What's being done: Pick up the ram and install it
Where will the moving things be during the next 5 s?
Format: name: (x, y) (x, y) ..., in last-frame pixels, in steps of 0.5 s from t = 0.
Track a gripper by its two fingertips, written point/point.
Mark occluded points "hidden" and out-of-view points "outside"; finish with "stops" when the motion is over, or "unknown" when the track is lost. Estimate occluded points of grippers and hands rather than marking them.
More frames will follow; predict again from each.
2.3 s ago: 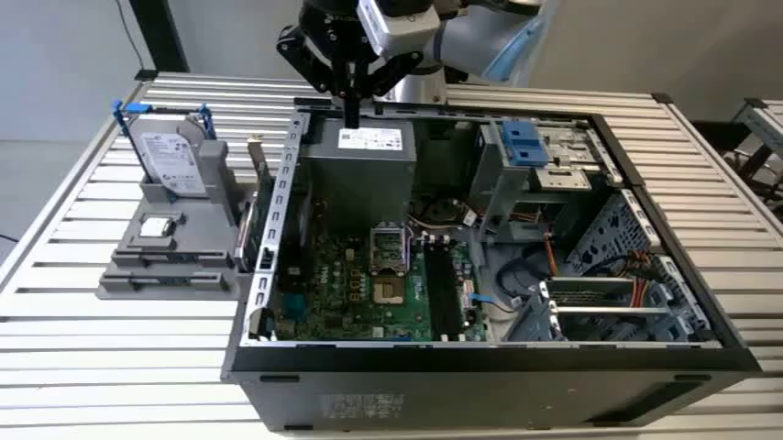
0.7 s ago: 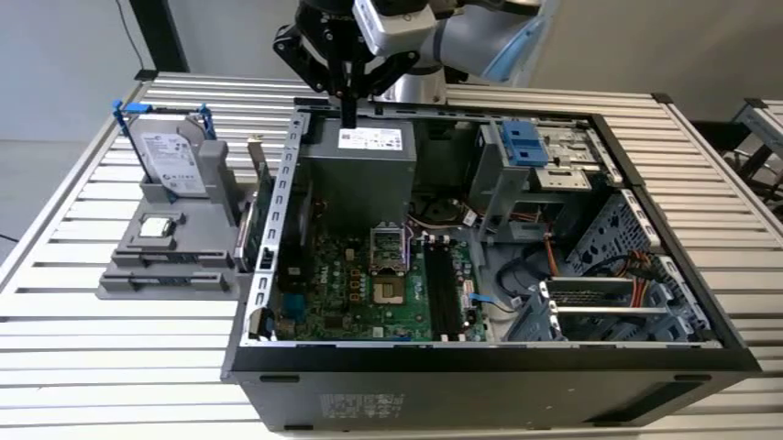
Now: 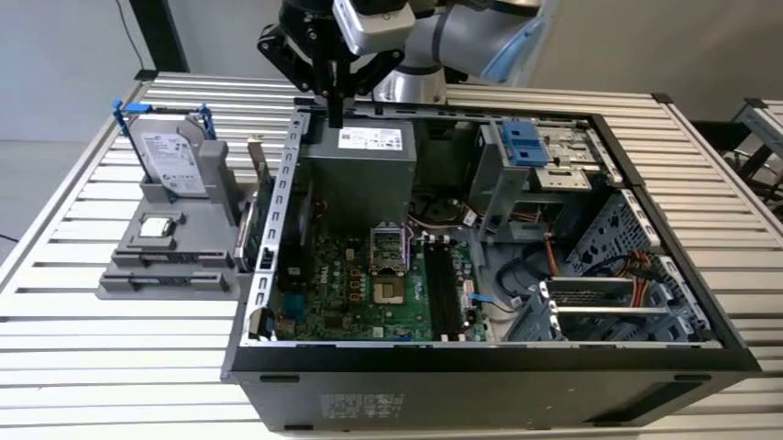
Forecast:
gripper: (337, 122)/(337, 122) (327, 122)/(327, 122) (314, 122)/(314, 122) (299, 121)/(299, 121) (286, 121)/(286, 121) (272, 120)/(272, 120) (259, 120)/(259, 120) (246, 120)/(246, 120) (231, 119)/(231, 119) (217, 119)/(217, 119) (203, 119)/(203, 119)

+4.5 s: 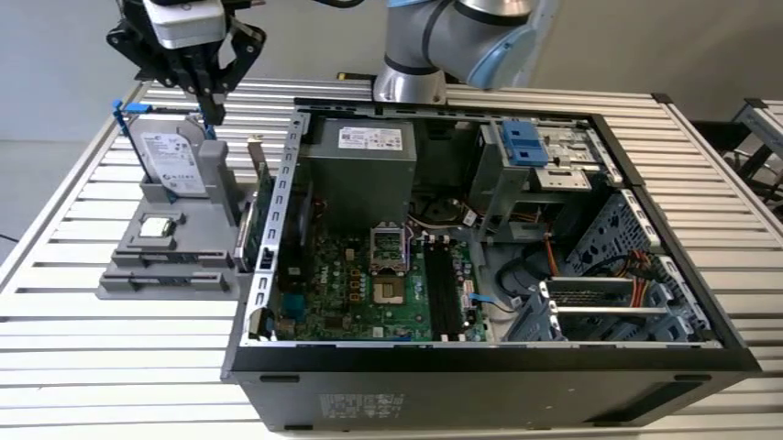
gripper: (217, 119)/(217, 119) (203, 119)/(203, 119) (189, 118)/(189, 118) (173, 118)/(173, 118) (158, 117)/(158, 117) (143, 117)/(143, 117) (129, 116)/(129, 116) (118, 116)/(118, 116) (115, 116)/(115, 116) stops

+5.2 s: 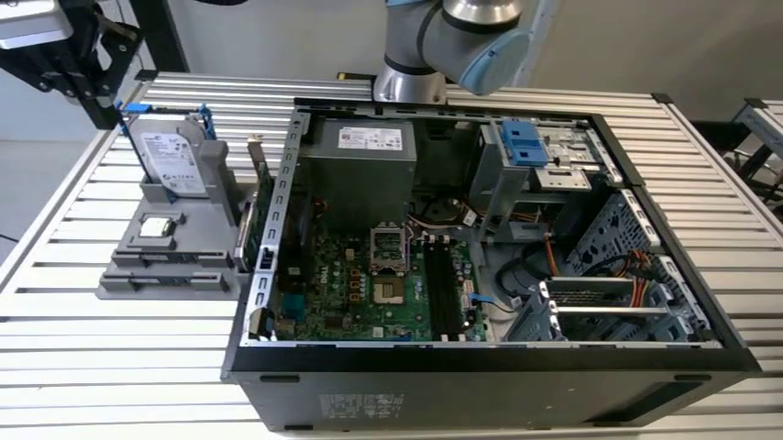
gripper: (109, 123)/(109, 123) (102, 134)/(102, 134) (98, 140)/(98, 140) (98, 140)/(98, 140) (98, 140)/(98, 140) (98, 140)/(98, 140) (97, 139)/(97, 139) (96, 139)/(96, 139) (94, 138)/(94, 138) stops

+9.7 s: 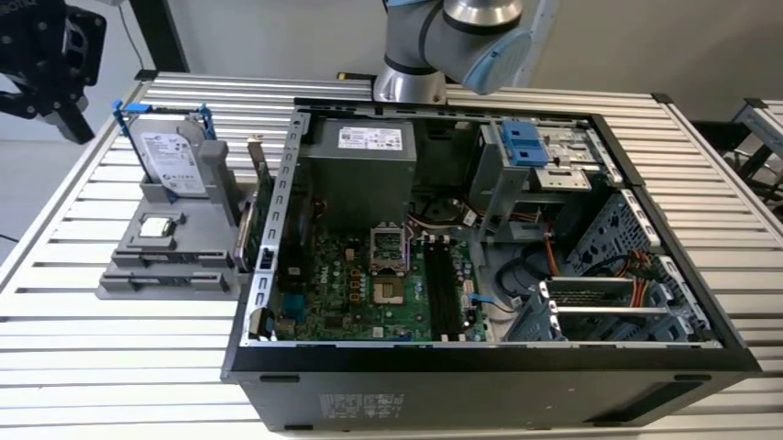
gripper: (82, 137)/(82, 137) (84, 137)/(84, 137) (83, 137)/(83, 137) (83, 137)/(83, 137) (82, 137)/(82, 137) (82, 137)/(82, 137) (81, 137)/(81, 137) (80, 137)/(80, 137) (80, 137)/(80, 137) (86, 97)/(58, 158) (85, 97)/(58, 158)

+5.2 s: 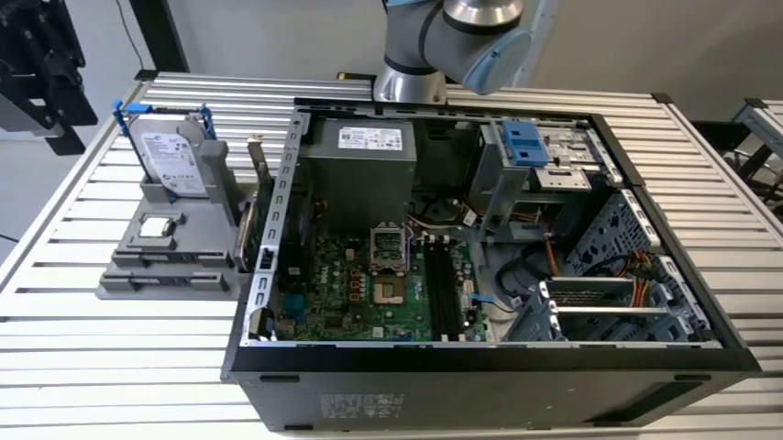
gripper: (85, 97)/(59, 158) (87, 97)/(58, 158) (87, 98)/(58, 159) (90, 103)/(61, 164) (93, 108)/(65, 169) (96, 114)/(67, 175) (99, 118)/(70, 179) (101, 121)/(72, 183) (105, 127)/(76, 188) (109, 133)/(81, 194) (113, 140)/(85, 202)

